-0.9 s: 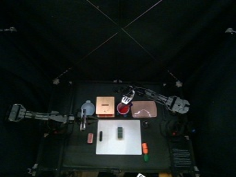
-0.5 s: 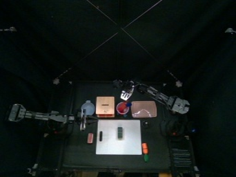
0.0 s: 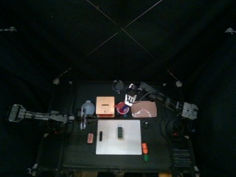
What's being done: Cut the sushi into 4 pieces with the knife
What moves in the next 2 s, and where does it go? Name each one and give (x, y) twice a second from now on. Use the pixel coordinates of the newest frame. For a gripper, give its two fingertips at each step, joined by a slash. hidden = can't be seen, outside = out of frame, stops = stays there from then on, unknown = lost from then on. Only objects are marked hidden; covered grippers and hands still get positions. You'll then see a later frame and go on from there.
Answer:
red plastic knife: (121, 105) (116, 113) (120, 119) (121, 123) (121, 124)
left gripper: (99, 120)/(99, 118) (99, 119)/(99, 118) (98, 120)/(98, 118) (104, 128)/(104, 118) (111, 129)/(111, 118)
right gripper: (125, 104)/(124, 103) (123, 113)/(123, 112) (127, 119)/(127, 118) (127, 124)/(127, 122) (127, 124)/(127, 123)

